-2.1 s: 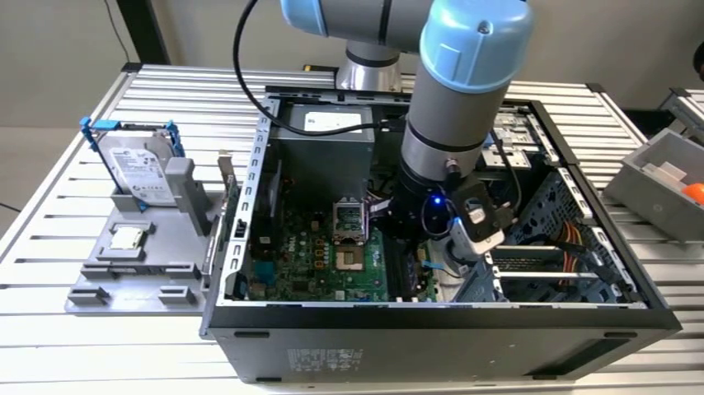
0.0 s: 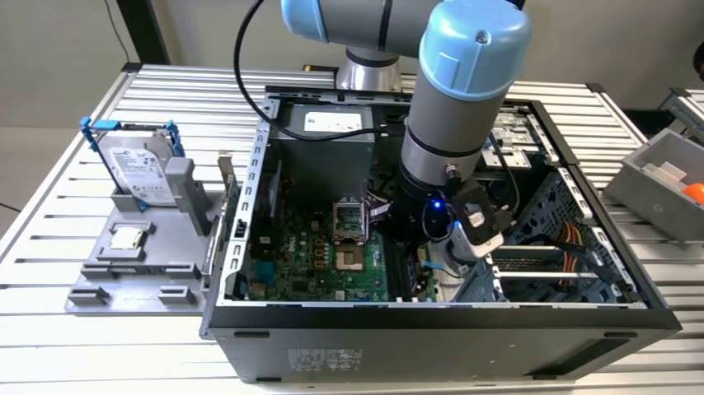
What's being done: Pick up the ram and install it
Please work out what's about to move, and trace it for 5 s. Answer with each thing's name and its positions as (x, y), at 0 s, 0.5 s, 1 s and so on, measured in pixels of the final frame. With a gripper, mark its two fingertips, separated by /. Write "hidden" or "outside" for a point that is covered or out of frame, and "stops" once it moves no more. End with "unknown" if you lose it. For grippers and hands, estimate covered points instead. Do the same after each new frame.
gripper: (409, 252)/(409, 252) (409, 251)/(409, 251) (440, 246)/(380, 247) (444, 239)/(382, 239) (447, 233)/(384, 233) (413, 238)/(413, 238) stops

